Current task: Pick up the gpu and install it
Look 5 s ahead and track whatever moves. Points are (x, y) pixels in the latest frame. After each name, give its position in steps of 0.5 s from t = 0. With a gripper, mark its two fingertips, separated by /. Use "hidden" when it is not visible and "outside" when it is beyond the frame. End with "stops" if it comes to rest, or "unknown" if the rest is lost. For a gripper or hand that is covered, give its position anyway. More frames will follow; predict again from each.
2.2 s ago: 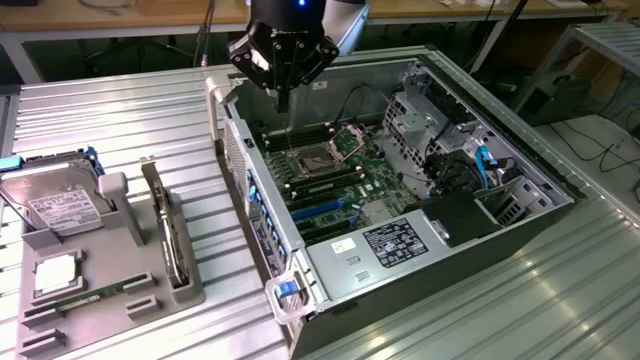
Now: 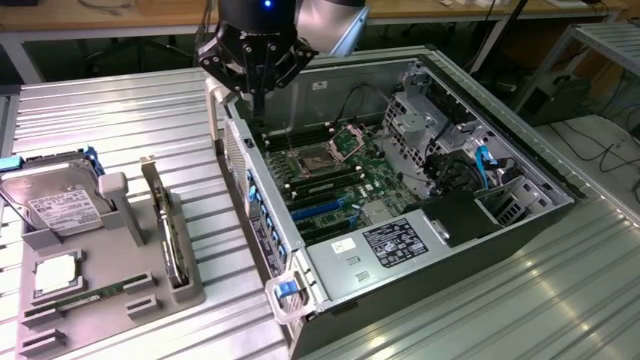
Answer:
gripper: (259, 112)/(258, 112) (253, 113)/(252, 113) (237, 115)/(236, 116) (221, 118)/(220, 118) (207, 121)/(206, 121) (195, 124)/(195, 124) (187, 126)/(187, 126) (179, 128)/(178, 128) (166, 131)/(165, 131) (154, 133)/(154, 133) (144, 136)/(143, 136)

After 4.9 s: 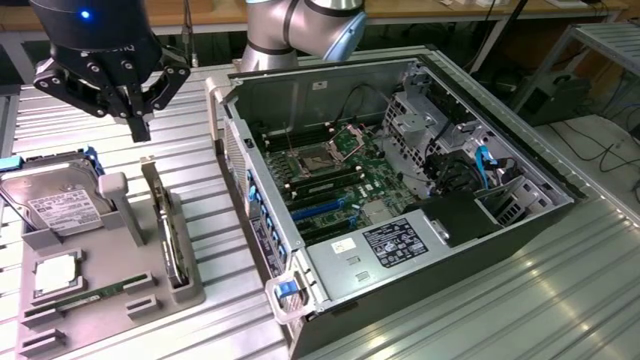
gripper: (145, 135)/(145, 135) (140, 136)/(139, 136) (140, 136)/(139, 136) (140, 136)/(139, 136) (143, 136)/(137, 137) (152, 134)/(127, 138) (163, 132)/(114, 139) (166, 132)/(111, 141) (166, 135)/(111, 146) (168, 142)/(113, 154) (169, 148)/(115, 160)

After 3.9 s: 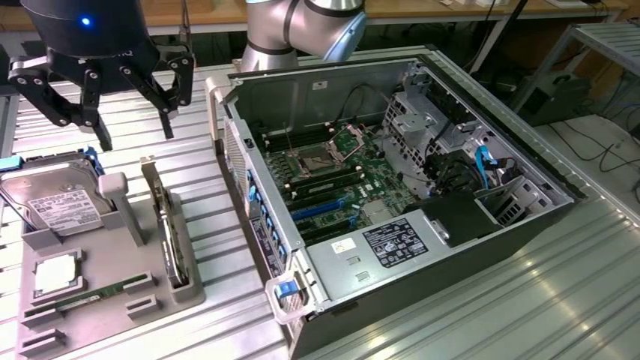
gripper: (166, 134)/(111, 145) (167, 141)/(113, 153) (169, 146)/(114, 158) (170, 152)/(115, 165) (171, 157)/(118, 170) (171, 160)/(117, 172) (170, 162)/(117, 175) (169, 166)/(116, 179) (168, 171)/(115, 183) (171, 176)/(119, 188) (173, 180)/(121, 192)

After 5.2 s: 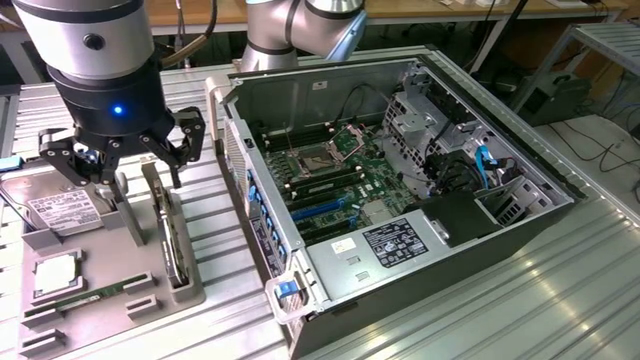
gripper: (173, 182)/(122, 194) (175, 188)/(125, 201) (176, 190)/(126, 203) (176, 192)/(126, 205) (177, 194)/(127, 207) (177, 195)/(127, 209) (178, 197)/(128, 211) (178, 200)/(129, 213) (179, 202)/(129, 216) stops

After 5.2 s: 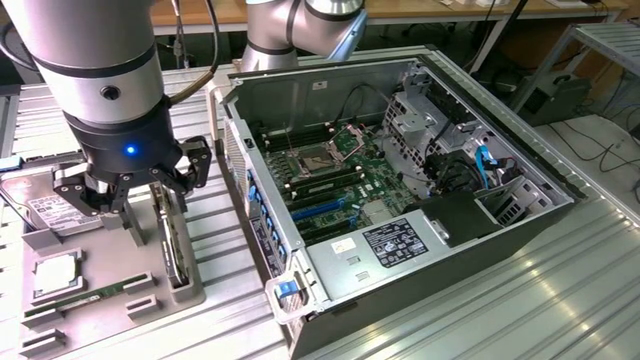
gripper: (180, 207)/(131, 222) (181, 211)/(132, 225) (182, 213)/(133, 228) (183, 215)/(134, 230) (183, 218)/(135, 233) (184, 220)/(136, 234) (184, 222)/(136, 237) (185, 224)/(137, 238) (185, 225)/(138, 240) (186, 227)/(139, 242) (187, 229)/(140, 244)

